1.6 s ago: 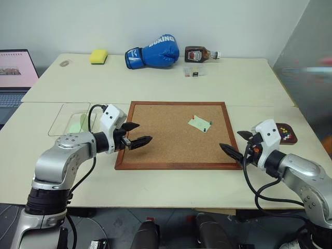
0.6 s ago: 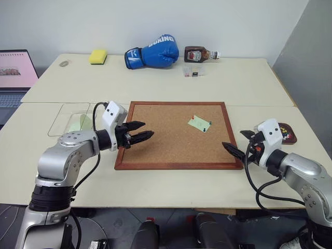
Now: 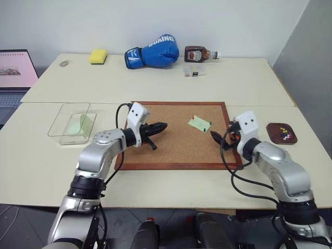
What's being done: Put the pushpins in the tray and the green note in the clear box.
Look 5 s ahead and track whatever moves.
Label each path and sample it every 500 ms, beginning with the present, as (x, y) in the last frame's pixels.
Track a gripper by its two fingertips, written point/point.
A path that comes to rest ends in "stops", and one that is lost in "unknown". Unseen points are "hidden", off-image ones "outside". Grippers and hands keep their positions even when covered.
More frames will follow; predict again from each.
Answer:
left gripper: (167, 124)/(168, 126) (169, 127)/(170, 129) (172, 131)/(172, 132) (173, 133)/(174, 134) (173, 132)/(174, 133) (175, 132)/(175, 133) (173, 131)/(174, 133) stops
right gripper: (210, 131)/(230, 122) (201, 126)/(218, 119) (192, 120)/(207, 115) (188, 116)/(200, 112) (192, 112)/(200, 110) (184, 119)/(196, 114) (186, 119)/(194, 115) (188, 117)/(192, 115) (189, 117)/(192, 115) (190, 113)/(192, 112) (199, 108)/(201, 107)

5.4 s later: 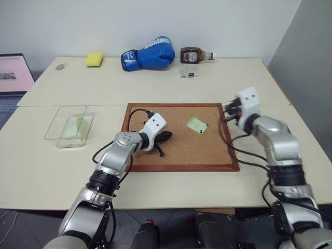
right gripper: (226, 108)/(228, 106) (275, 120)/(278, 119) (273, 125)/(280, 123) (260, 126)/(276, 122) (234, 123)/(256, 118) (217, 127)/(230, 120) (208, 126)/(215, 121) (201, 123)/(203, 122) (206, 115)/(207, 114) (230, 109)/(232, 108) (266, 125)/(268, 124)

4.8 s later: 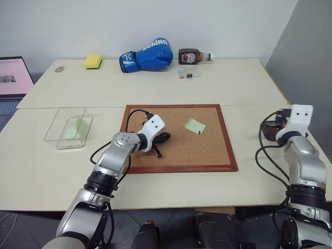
black pushpin: (200, 132) (200, 132) (200, 132) (200, 132) (200, 132) (200, 132) (200, 132) (199, 132) (199, 131) (199, 125) (200, 119)
right gripper: (264, 125)/(266, 123) (269, 126)/(271, 125) (270, 127)/(273, 125) (263, 122)/(267, 120) (260, 119)/(263, 116) (212, 133)/(224, 123) (191, 137)/(203, 125) (192, 133)/(198, 128) (195, 131)/(197, 129) (196, 124)/(198, 122) (197, 117)/(199, 116)

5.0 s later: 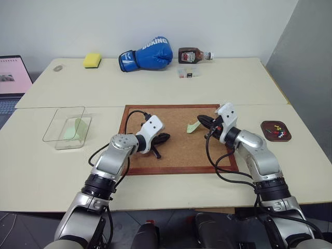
black pushpin: (200, 119) (198, 112) (196, 107) (196, 106) (198, 106) (193, 109) (188, 110) (189, 109) hidden hidden hidden
green paper note: (194, 126) (193, 122) (192, 119) (191, 118) (195, 119) (192, 124) (190, 126) (189, 127) (196, 129) (210, 132) (224, 135)
left gripper: (170, 135)/(170, 136) (180, 124)/(187, 134) (186, 118)/(197, 132) (182, 117)/(194, 128) (180, 120)/(191, 129) (183, 121)/(195, 130) (190, 121)/(195, 126) (189, 123)/(190, 124) (195, 125)/(196, 126) (210, 128)/(212, 129) (225, 130)/(227, 132)
right gripper: (197, 117)/(199, 116) (196, 111)/(197, 110) (193, 107)/(195, 105) (193, 105)/(195, 103) (195, 105)/(197, 103) (190, 107)/(191, 105) (185, 108)/(187, 107) (186, 108)/(187, 106) (206, 112)/(207, 110) (237, 119)/(239, 117) (269, 126)/(271, 125)

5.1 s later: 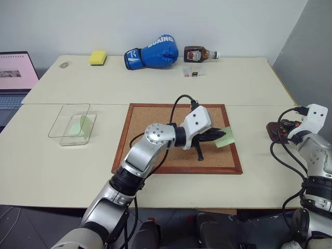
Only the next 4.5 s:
green paper note: (224, 137) (223, 138) (222, 139) (221, 139) (220, 139) (210, 129) (158, 104) hidden hidden hidden
left gripper: (225, 132)/(226, 134) (224, 133)/(225, 135) (223, 134)/(224, 136) (222, 133)/(224, 136) (222, 133)/(224, 135) (210, 124)/(212, 125) (156, 99)/(158, 101) (121, 96)/(131, 96) (92, 99)/(113, 97) (63, 101)/(95, 98)
right gripper: (269, 127)/(271, 125) (273, 123)/(275, 122) (276, 120)/(279, 119) (275, 126)/(280, 124) (272, 129)/(284, 125) (257, 116)/(278, 112) (196, 120)/(212, 105) (180, 120)/(196, 102) (178, 118)/(194, 101) (176, 115)/(193, 99)

